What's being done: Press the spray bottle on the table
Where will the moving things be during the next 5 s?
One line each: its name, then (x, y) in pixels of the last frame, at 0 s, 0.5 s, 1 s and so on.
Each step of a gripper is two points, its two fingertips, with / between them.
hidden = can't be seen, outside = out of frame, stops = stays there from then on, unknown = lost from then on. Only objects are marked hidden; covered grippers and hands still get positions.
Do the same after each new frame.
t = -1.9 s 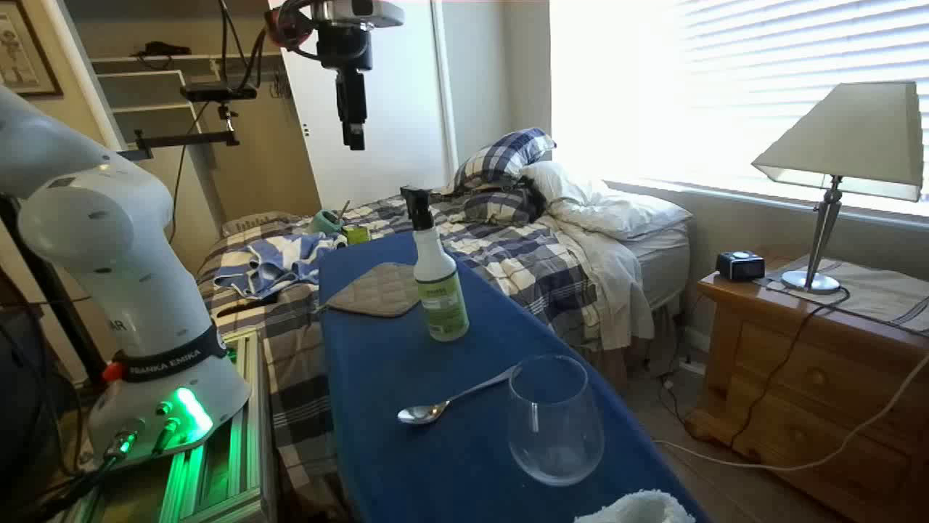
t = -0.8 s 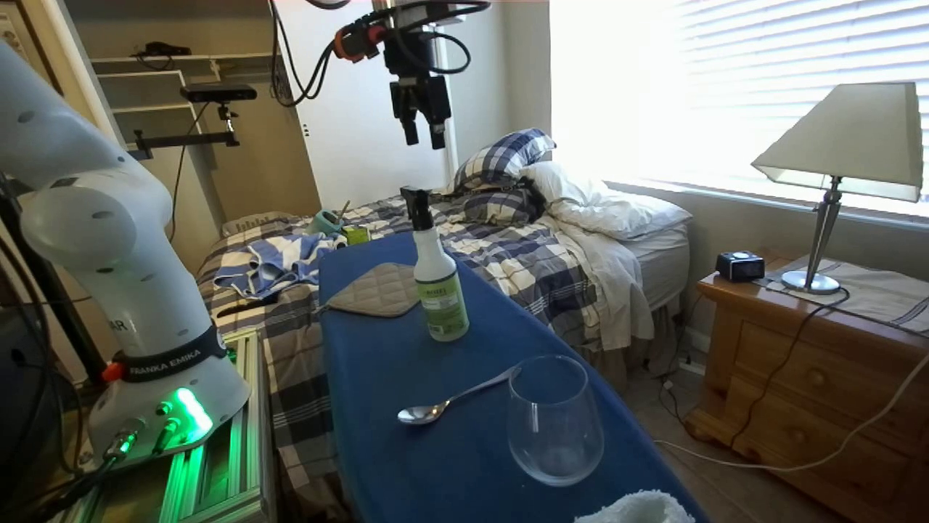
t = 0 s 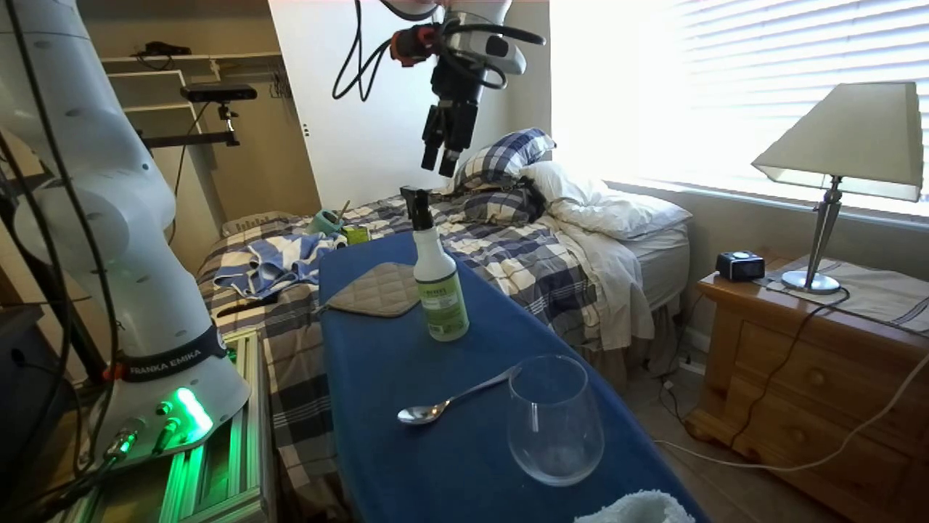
gripper: (444, 175)/(428, 170) (421, 180)/(410, 175) (416, 185)/(404, 178) (419, 183)/(405, 175) (435, 182)/(414, 173) (438, 192)/(415, 183) (431, 201)/(410, 192) (427, 211)/(407, 201) (433, 218)/(415, 209) (424, 218)/(408, 210) (416, 216)/(401, 208)

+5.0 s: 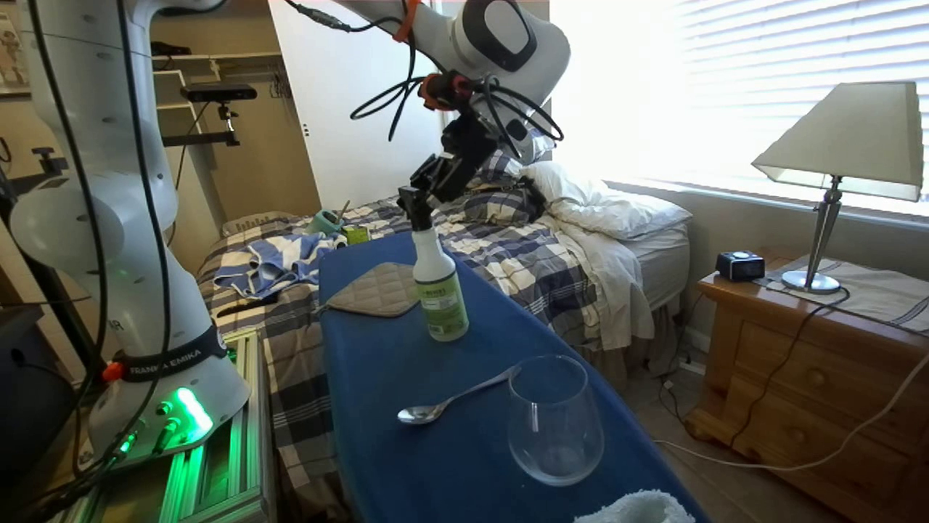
gripper: (416, 216)/(401, 208) (411, 221)/(397, 213) (411, 224)/(397, 215) (412, 229)/(398, 219) (415, 229)/(401, 220) (420, 229)/(406, 219) (421, 232)/(409, 223) (422, 232)/(411, 225) (420, 232)/(412, 227) (428, 230)/(414, 221) (435, 224)/(418, 214)

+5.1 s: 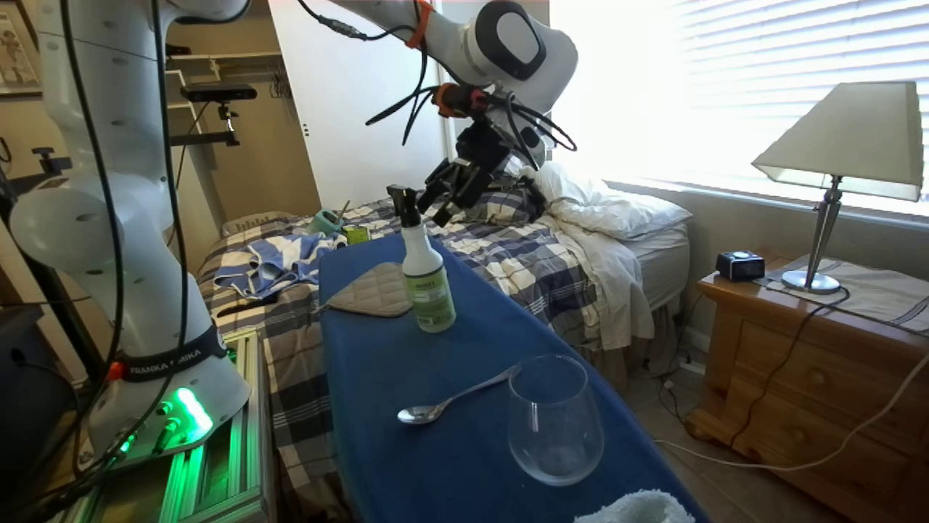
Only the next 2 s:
gripper: (436, 223)/(418, 212) (453, 201)/(433, 190) (461, 152)/(432, 145) (471, 91)/(435, 93) (469, 60)/(435, 68)

